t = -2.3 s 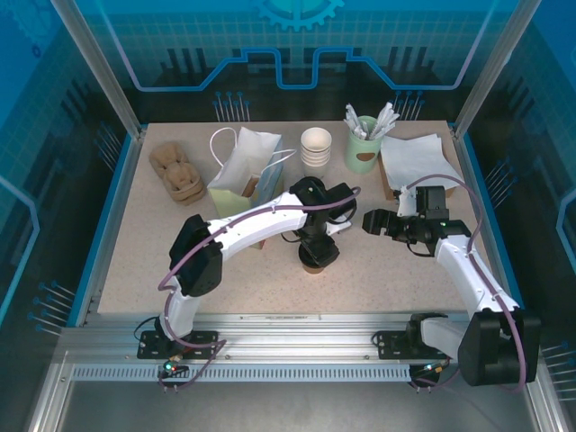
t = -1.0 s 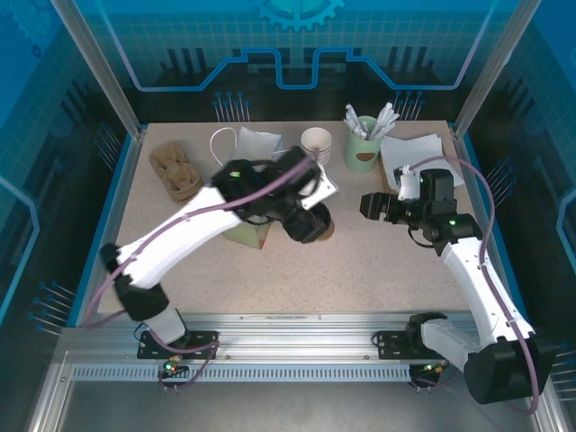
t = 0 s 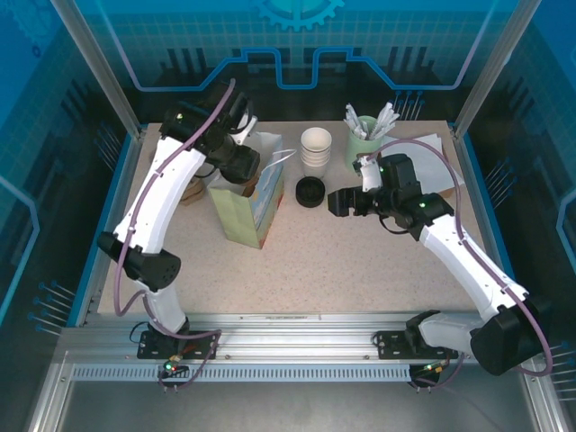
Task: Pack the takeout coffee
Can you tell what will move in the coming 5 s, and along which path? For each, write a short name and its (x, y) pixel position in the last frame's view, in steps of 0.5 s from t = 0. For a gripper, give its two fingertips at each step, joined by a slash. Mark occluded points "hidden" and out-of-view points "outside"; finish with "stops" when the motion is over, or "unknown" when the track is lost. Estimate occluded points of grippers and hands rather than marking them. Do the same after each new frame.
brown coffee cup with black lid: (245, 171) (244, 176) (243, 181) (242, 185) hidden hidden hidden hidden hidden hidden hidden
robot's left gripper: (226, 160)/(248, 168) (226, 171)/(247, 178) (230, 175)/(251, 181) (231, 183)/(251, 189) (231, 186)/(251, 191) (232, 188)/(252, 194) (234, 189)/(254, 195) (235, 192)/(255, 197) stops
robot's right gripper: (330, 200)/(353, 195) (329, 203)/(353, 198) (329, 205)/(352, 200) (329, 206)/(352, 200) (324, 210)/(346, 203) stops

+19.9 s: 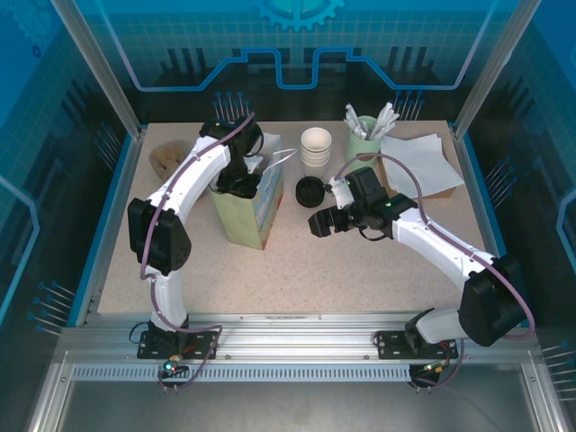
robot's left gripper: (237, 200)/(256, 204) (238, 202)/(257, 206) (239, 203)/(258, 208) (241, 206)/(259, 211) stops

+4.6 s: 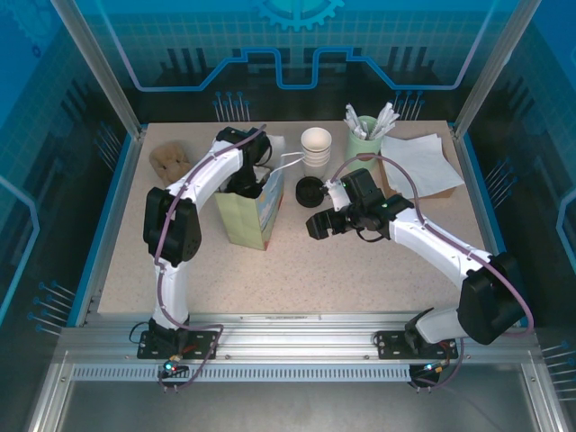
robot's left gripper: (242, 209)/(260, 214) (243, 210)/(261, 215) (243, 210)/(261, 215) (242, 209)/(261, 214) (241, 207)/(263, 213) (242, 201)/(265, 206) (241, 199)/(264, 205) (240, 193)/(264, 199) (240, 183)/(265, 189) (240, 163)/(266, 170) (240, 151)/(266, 157)

